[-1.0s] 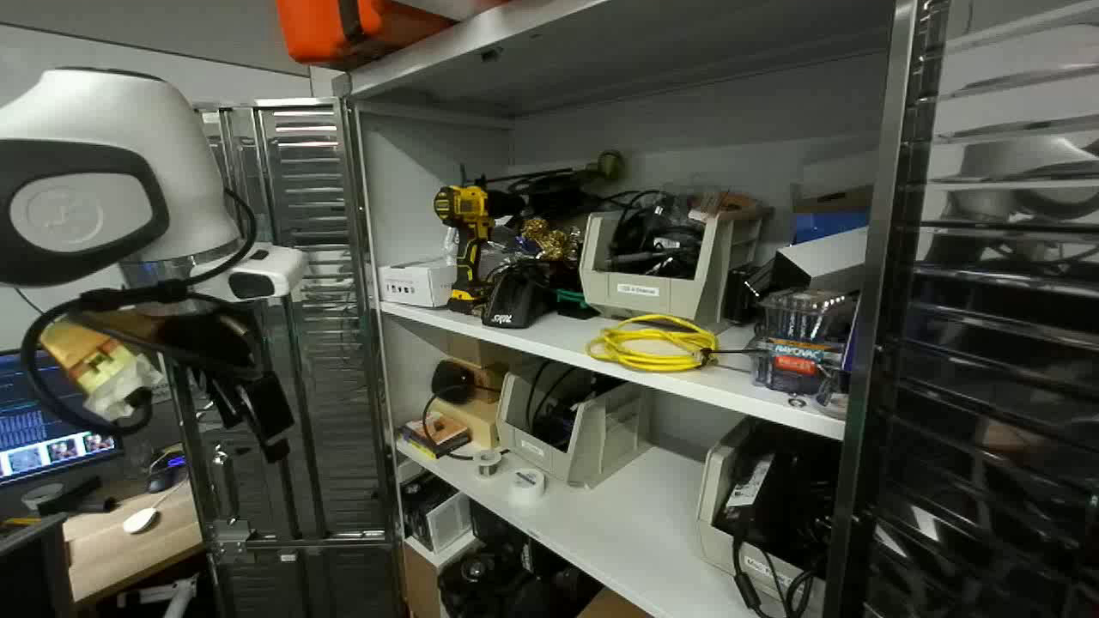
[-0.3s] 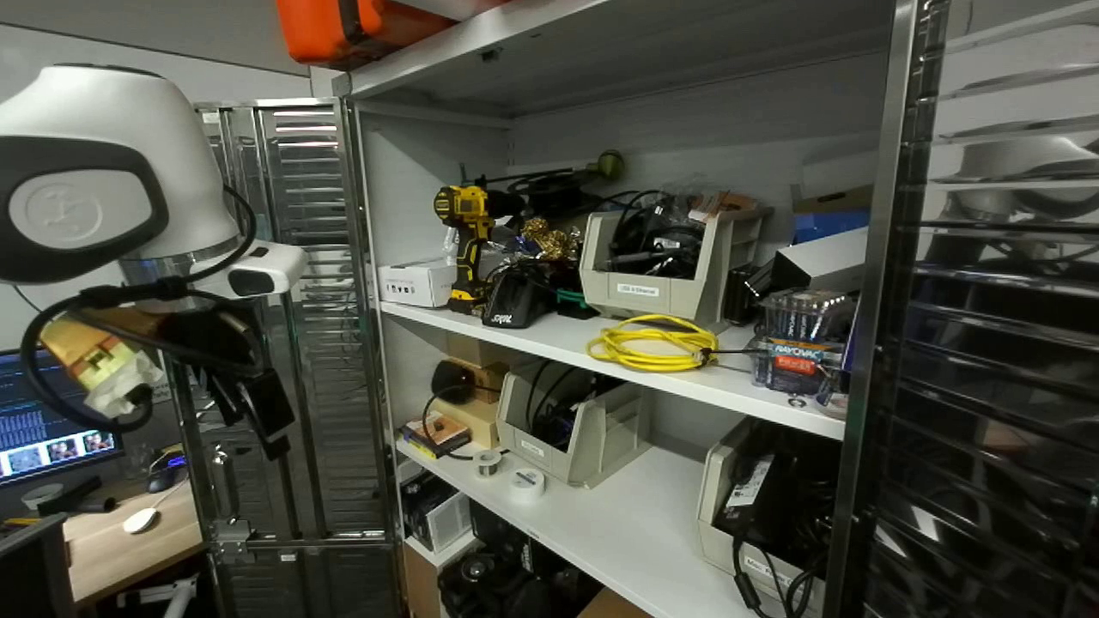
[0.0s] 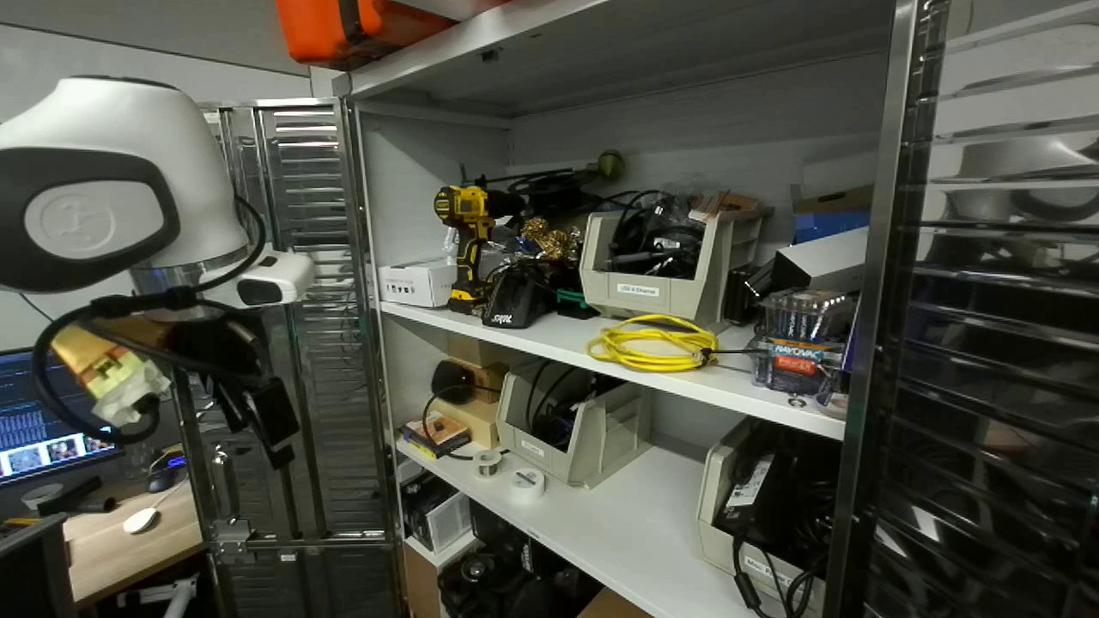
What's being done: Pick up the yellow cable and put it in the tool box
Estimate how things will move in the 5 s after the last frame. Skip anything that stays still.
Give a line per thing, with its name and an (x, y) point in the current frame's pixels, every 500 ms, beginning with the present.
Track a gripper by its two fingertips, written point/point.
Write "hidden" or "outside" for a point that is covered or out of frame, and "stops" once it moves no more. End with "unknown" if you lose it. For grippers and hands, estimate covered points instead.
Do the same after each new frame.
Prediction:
coiled yellow cable: (653, 343) (653, 343) (653, 343) (653, 343) (653, 343) (653, 343) (653, 343) (653, 343) (651, 342) (624, 337) (586, 333)
gripper: (283, 457)/(243, 426) (370, 444)/(338, 404) (478, 413)/(461, 363) (562, 383)/(552, 333) (603, 376)/(593, 333) (611, 355)/(601, 316) (628, 378)/(619, 338) (631, 370)/(621, 329) (624, 381)/(617, 349) (615, 364)/(613, 356) (596, 357)/(595, 355)

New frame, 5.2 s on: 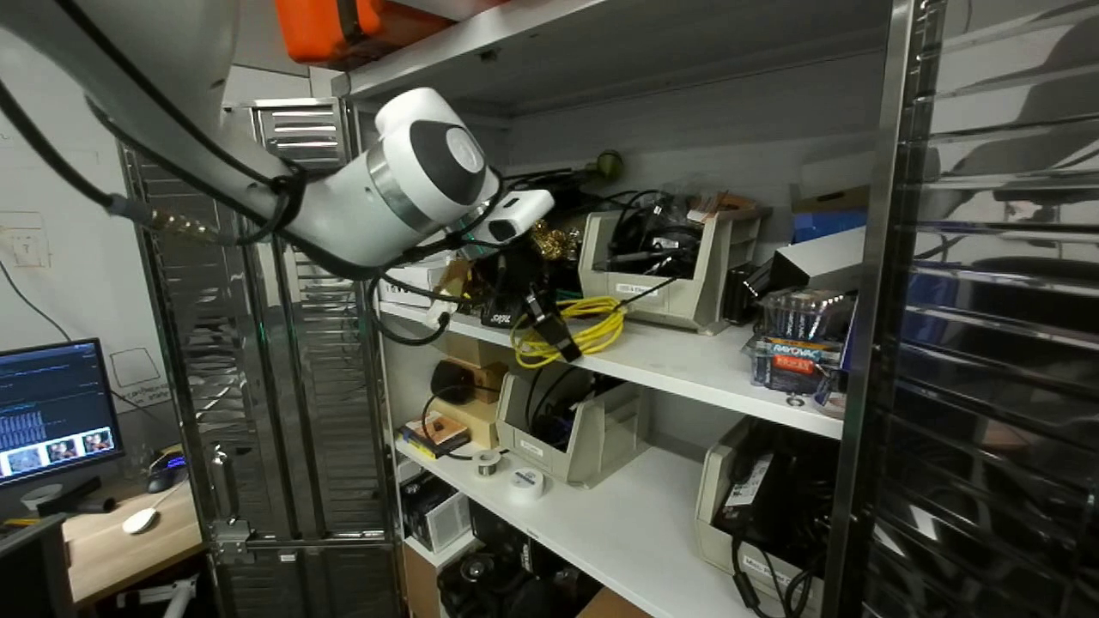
coiled yellow cable: (570, 331) (549, 310) (598, 225) (636, 179) (646, 193) (657, 206) (663, 217) (659, 220) (659, 227) stops
gripper: (575, 356)/(574, 354) (550, 331)/(550, 328) (600, 243)/(600, 240) (641, 195)/(640, 192) (671, 192)/(670, 190) (672, 225)/(671, 222) (645, 247)/(638, 228) (638, 236)/(624, 211) (631, 177)/(613, 156) (584, 227)/(570, 207) (480, 263)/(471, 239)

